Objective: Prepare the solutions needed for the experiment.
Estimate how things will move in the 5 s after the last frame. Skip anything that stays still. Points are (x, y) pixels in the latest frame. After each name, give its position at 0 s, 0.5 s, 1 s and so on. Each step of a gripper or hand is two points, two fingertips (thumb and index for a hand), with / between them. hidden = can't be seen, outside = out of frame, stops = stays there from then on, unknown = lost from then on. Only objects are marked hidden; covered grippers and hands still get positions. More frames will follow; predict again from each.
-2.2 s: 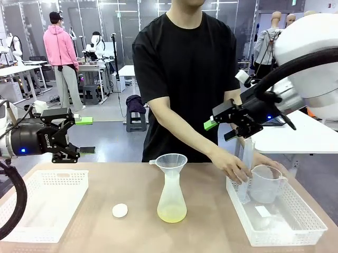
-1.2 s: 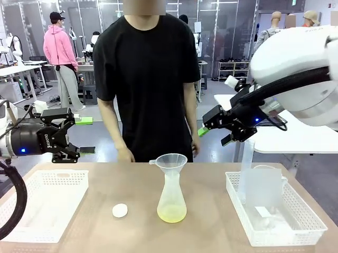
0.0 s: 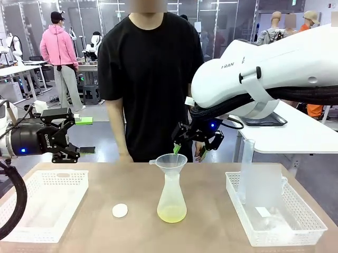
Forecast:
clear plastic funnel: (171, 166) (171, 166) (171, 166) (171, 166) (172, 165) (172, 165) (170, 164) (166, 160) (165, 151) (167, 143) (172, 135)
hand on the left: (133, 162)/(129, 170) (136, 161)/(132, 170) (137, 161)/(133, 170) (136, 161)/(132, 170) (135, 161)/(132, 170) (135, 161)/(131, 170) (134, 161)/(131, 170) (135, 161)/(131, 170) (135, 161)/(131, 170) (136, 161)/(132, 169) (141, 157)/(137, 164)
hand on the right: (196, 155)/(199, 161) (202, 158)/(205, 163) (205, 159)/(208, 164) (205, 159)/(207, 164) (204, 159)/(206, 164) (203, 159)/(206, 164) (202, 159)/(205, 164) (201, 160)/(204, 164) stops
robot's right gripper: (200, 156)/(176, 151) (199, 161)/(175, 157) (195, 166)/(172, 161) (189, 168)/(177, 166) (184, 168)/(183, 168) (184, 167)/(182, 167) (183, 167)/(182, 166) (179, 163)/(177, 163) (178, 154)/(176, 153) (179, 146)/(178, 146) (182, 137)/(180, 137)

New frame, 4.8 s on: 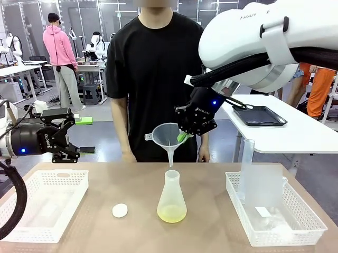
clear plastic funnel: (168, 138) (177, 131) (223, 120) (259, 120) (247, 130) (265, 141) (284, 164) (285, 178) (286, 190) (270, 205) (260, 213)
conical flask with yellow liquid: (172, 200) (172, 200) (172, 199) (172, 198) (170, 188) (166, 188) (160, 194) (160, 194) (160, 194) (160, 190) (160, 176)
white screw cap: (120, 210) (120, 210) (120, 210) (120, 210) (120, 210) (120, 210) (120, 210) (142, 187) (160, 168) (160, 164) (158, 150)
hand on the left: (136, 161)/(132, 168) (148, 151)/(145, 159) (175, 168)/(166, 183) (172, 167)/(173, 182) (170, 158)/(173, 172) (166, 159)/(169, 173) (157, 166)/(158, 183) (159, 163)/(159, 173) (160, 162)/(159, 166) (162, 160)/(159, 166) (161, 144)/(154, 151)
hand on the right: (199, 161)/(204, 164) (200, 161)/(204, 164) (202, 157)/(203, 162) (202, 157)/(203, 162) (201, 158)/(202, 162) (200, 158)/(202, 162) (200, 158)/(202, 162) (199, 156)/(201, 160) (189, 158)/(194, 164) (168, 163)/(168, 176) (164, 151)/(159, 166)
robot's right gripper: (181, 140)/(180, 139) (192, 133)/(191, 133) (241, 124)/(240, 123) (271, 125)/(270, 125) (258, 134)/(257, 133) (276, 145)/(275, 144) (297, 165)/(295, 164) (302, 185)/(301, 184) (299, 191)/(297, 190) (300, 194)/(289, 188) (300, 194)/(289, 188)

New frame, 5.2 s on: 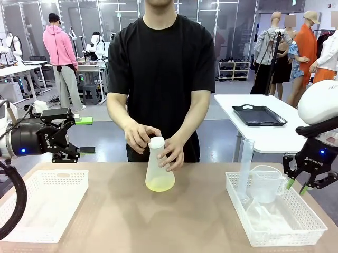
conical flask with yellow liquid: (160, 168) (161, 167) (162, 167) (161, 167) (156, 174) (150, 192) (149, 196) stops
white screw cap: (156, 142) (160, 141) (160, 141) (158, 140) (154, 148) (148, 167) (147, 172) stops
hand on the left: (161, 134)/(149, 141) (162, 124)/(152, 144) (160, 130)/(155, 139) (158, 134)/(157, 142) (157, 142)/(151, 152) (154, 162)/(144, 173) (150, 164)/(143, 173) (150, 162)/(147, 168) (165, 161)/(163, 166) (179, 159)/(179, 164) (226, 175)/(230, 184)
hand on the right: (164, 144)/(158, 157) (166, 143)/(161, 156) (166, 143)/(161, 155) (165, 142)/(159, 154) (164, 148)/(176, 158) (190, 151)/(195, 155) (193, 148)/(194, 153) (190, 145)/(191, 150) (198, 142)/(198, 146) (205, 138)/(205, 142) (217, 146)/(223, 152)
robot's left gripper: (94, 121)/(96, 148) (94, 121)/(96, 148) (94, 121)/(96, 148) (94, 121)/(96, 148) (94, 121)/(96, 148) (94, 121)/(96, 148) (94, 121)/(96, 148) (94, 121)/(96, 148) (94, 121)/(96, 148) (94, 121)/(96, 148) (107, 132)/(107, 151)
robot's right gripper: (300, 194)/(289, 188) (300, 194)/(289, 188) (300, 194)/(289, 188) (292, 190)/(281, 185) (263, 180)/(254, 172) (266, 160)/(262, 145) (268, 158)/(264, 124) (266, 165)/(259, 128) (267, 163)/(260, 125) stops

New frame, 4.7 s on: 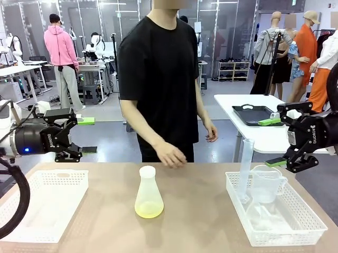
clear plastic funnel: (259, 214) (259, 214) (259, 214) (255, 169) (251, 129) (251, 110) (254, 110) stops
white perforated basket: (275, 209) (275, 209) (275, 209) (265, 167) (256, 128) (255, 109) (259, 109) stops
clear graduated cylinder: (245, 172) (245, 172) (245, 172) (240, 138) (238, 107) (241, 93) (246, 95) stops
clear measuring jug: (266, 184) (266, 184) (266, 184) (259, 149) (253, 116) (252, 101) (256, 102) stops
hand on the left: (185, 159)/(185, 163) (253, 186)/(259, 197) (289, 224)/(296, 237) (274, 173)/(280, 183) (261, 128)/(266, 134) (258, 108)/(261, 113) (264, 108)/(266, 113) (268, 110)/(270, 115) (267, 116)/(271, 122) (265, 124)/(271, 130) (263, 131)/(271, 138)
hand on the right: (209, 137)/(208, 141) (222, 153)/(234, 160) (236, 168)/(247, 172) (233, 138)/(244, 141) (232, 111)/(241, 113) (234, 96)/(242, 97) (240, 97)/(247, 97) (241, 98)/(248, 97) outside outside outside
robot's left gripper: (97, 121)/(99, 147) (110, 143)/(110, 154) (118, 144)/(118, 148) (117, 143)/(116, 147) (121, 163)/(122, 153) (118, 179)/(122, 161) (120, 179)/(122, 161) (128, 179)/(131, 162) (132, 180)/(137, 163) (135, 180)/(141, 164) (138, 186)/(144, 170)

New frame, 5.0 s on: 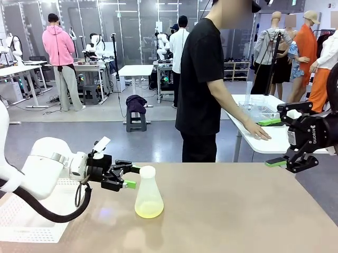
conical flask with yellow liquid: (149, 196) (149, 196) (149, 196) (149, 196) (148, 196) (147, 196) (144, 196) (140, 180) (108, 150) (54, 146) (30, 162)
white screw cap: (147, 172) (147, 172) (147, 172) (147, 172) (146, 172) (146, 171) (144, 170) (142, 155) (109, 124) (49, 119) (20, 134)
robot's left gripper: (138, 186)/(144, 170) (145, 188)/(151, 173) (151, 189)/(158, 174) (158, 189)/(165, 175) (160, 186)/(165, 178) (163, 182)/(163, 181) (161, 181)/(162, 179) (158, 168)/(161, 165) (126, 135)/(129, 131) (60, 128)/(63, 124) (39, 143)/(41, 139)

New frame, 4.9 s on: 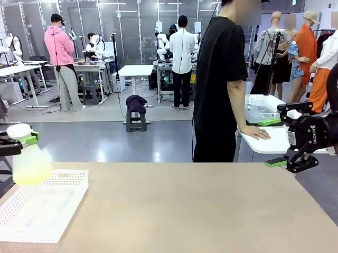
conical flask with yellow liquid: (29, 159) (35, 173) (41, 188) (46, 202) stops
white screw cap: (19, 131) (26, 147) (33, 162) (40, 177) stops
robot's left gripper: (40, 140)/(41, 136) (44, 158)/(46, 154) (51, 178)/(52, 174) (56, 186)/(57, 181) (53, 191)/(57, 178) (46, 195)/(51, 179) (45, 196)/(50, 180) (45, 196)/(50, 180) (43, 197)/(47, 180) (20, 194)/(25, 175) (3, 166)/(12, 148)

